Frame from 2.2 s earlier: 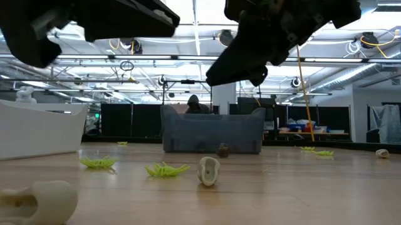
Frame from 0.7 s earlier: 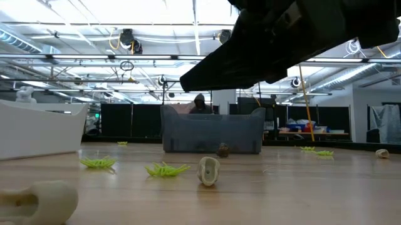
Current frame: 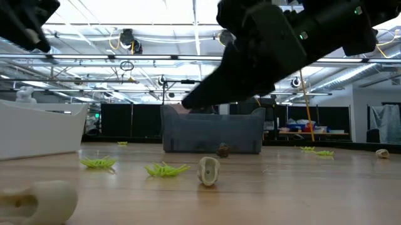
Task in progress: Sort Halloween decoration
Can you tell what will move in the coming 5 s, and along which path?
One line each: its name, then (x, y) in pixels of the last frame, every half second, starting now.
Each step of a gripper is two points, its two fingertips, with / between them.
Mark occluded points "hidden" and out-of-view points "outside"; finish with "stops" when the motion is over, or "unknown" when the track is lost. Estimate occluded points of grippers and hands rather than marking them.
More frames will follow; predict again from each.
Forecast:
ivory toy skull: (31, 36) (10, 58) hidden hidden hidden hidden hidden hidden hidden hidden hidden
small brown decoration: (223, 151) (223, 151) (223, 151) (223, 151) hidden hidden hidden (209, 38) (209, 38) hidden (193, 36)
robot's left gripper: (47, 48)/(38, 47) (25, 69)/(14, 69) (32, 76)/(16, 76) (52, 75)/(39, 75) (73, 60)/(65, 59) (76, 62)/(68, 59) (78, 56)/(70, 53) (80, 54)/(71, 50) (86, 57)/(79, 53) (91, 60)/(87, 57) (104, 65)/(103, 66)
robot's right gripper: (187, 105)/(189, 105) (205, 131)/(205, 129) (220, 131)/(221, 129) (226, 142)/(231, 138) (216, 161)/(224, 156) (219, 163)/(221, 162) (209, 119)/(210, 119) (207, 57)/(206, 55) (209, 47)/(206, 43) (208, 48)/(206, 45) (200, 52)/(201, 54)

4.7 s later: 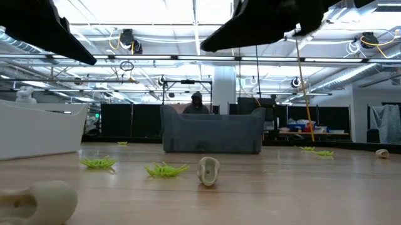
small brown decoration: hidden (193, 36) (185, 22) (188, 45) (206, 94) hidden hidden (202, 146) stops
robot's left gripper: (96, 61)/(93, 60) (107, 68)/(106, 69) (108, 69)/(107, 71) (108, 68)/(107, 70) (114, 73)/(115, 75) (126, 83)/(127, 85) (128, 66)/(132, 66) (124, 98)/(129, 98) (117, 129)/(122, 129) (117, 135)/(123, 137) (118, 140)/(123, 142)
robot's right gripper: (205, 48)/(205, 48) (191, 35)/(192, 39) (180, 22)/(182, 27) (183, 43)/(185, 47) (207, 94)/(208, 94) (210, 107)/(212, 107) (206, 107)/(211, 106) (201, 100)/(205, 98) stops

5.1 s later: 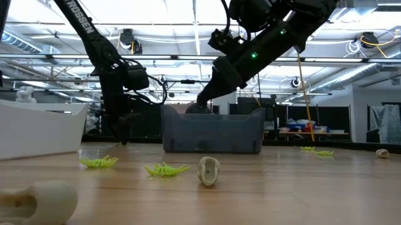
green toy spider: hidden (133, 137) (139, 80) (145, 26) hidden hidden hidden hidden (161, 15) (174, 26) (176, 25)
robot's left gripper: (118, 141)/(122, 142) (126, 138)/(126, 138) (137, 85)/(137, 85) (137, 22)/(137, 22) outside outside outside outside (155, 31)/(155, 31) (168, 38)/(168, 38) (170, 35)/(170, 35)
robot's right gripper: (199, 99)/(203, 98) (198, 99)/(201, 98) (186, 76)/(190, 78) (185, 42)/(186, 48) (183, 36)/(184, 43) (184, 38)/(184, 43) (184, 37)/(184, 42) (178, 22)/(180, 28) (173, 12)/(178, 18) (173, 20)/(175, 26) (176, 30)/(176, 30)

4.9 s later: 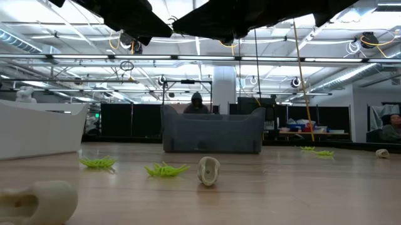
green toy spider: (176, 25) hidden hidden hidden hidden hidden hidden (288, 4) hidden hidden hidden
robot's left gripper: (170, 35)/(170, 35) (172, 40)/(168, 34) (167, 22)/(162, 11) (169, 20)/(164, 9) (169, 21)/(165, 11) (169, 21)/(165, 11) (169, 21)/(164, 10) (162, 12)/outside (153, 1)/outside (156, 6)/outside (153, 12)/outside
robot's right gripper: (176, 29)/(176, 30) (183, 20)/(183, 20) outside outside outside outside outside outside (366, 8)/(366, 8) outside outside

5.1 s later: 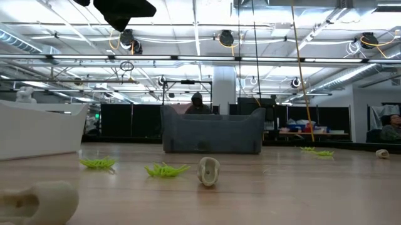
ivory toy skull: hidden hidden hidden hidden hidden hidden hidden hidden (398, 131) (337, 88) (277, 45)
robot's left gripper: (153, 12)/outside (157, 21)/(149, 9) (173, 31)/(170, 21) (173, 30)/(169, 20) (173, 30)/(169, 20) (173, 30)/(169, 20) (173, 30)/(169, 20) (173, 30)/(169, 20) (173, 29)/(170, 19) (184, 6)/outside outside
robot's right gripper: outside outside outside outside outside outside outside outside outside (261, 10)/(261, 10) (234, 15)/(234, 15)

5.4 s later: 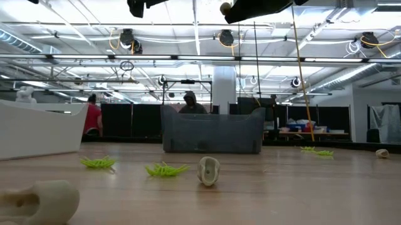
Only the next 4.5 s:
ivory toy skull: (228, 10) (228, 9) (228, 9) (228, 9) (226, 12) (224, 16) (214, 117) (186, 170) (187, 184) (186, 184)
green toy spider: (167, 170) (167, 170) (167, 170) (167, 170) (167, 170) (167, 170) (167, 170) (59, 180) (32, 182) (32, 182)
robot's left gripper: outside (199, 2)/outside (211, 6)/outside (229, 10)/outside outside (230, 11)/(237, 3) (224, 26)/(240, 7) (187, 19)/(194, 2) (149, 73)/(127, 52) (145, 83)/(119, 67)
robot's right gripper: (231, 19)/(231, 19) (230, 19)/(230, 19) (230, 19)/(230, 19) (231, 20)/(231, 20) (231, 22)/(231, 22) (231, 23)/(231, 23) (229, 32)/(229, 32) (246, 66)/(246, 66) (267, 61)/(265, 62) (223, 132)/(202, 127)

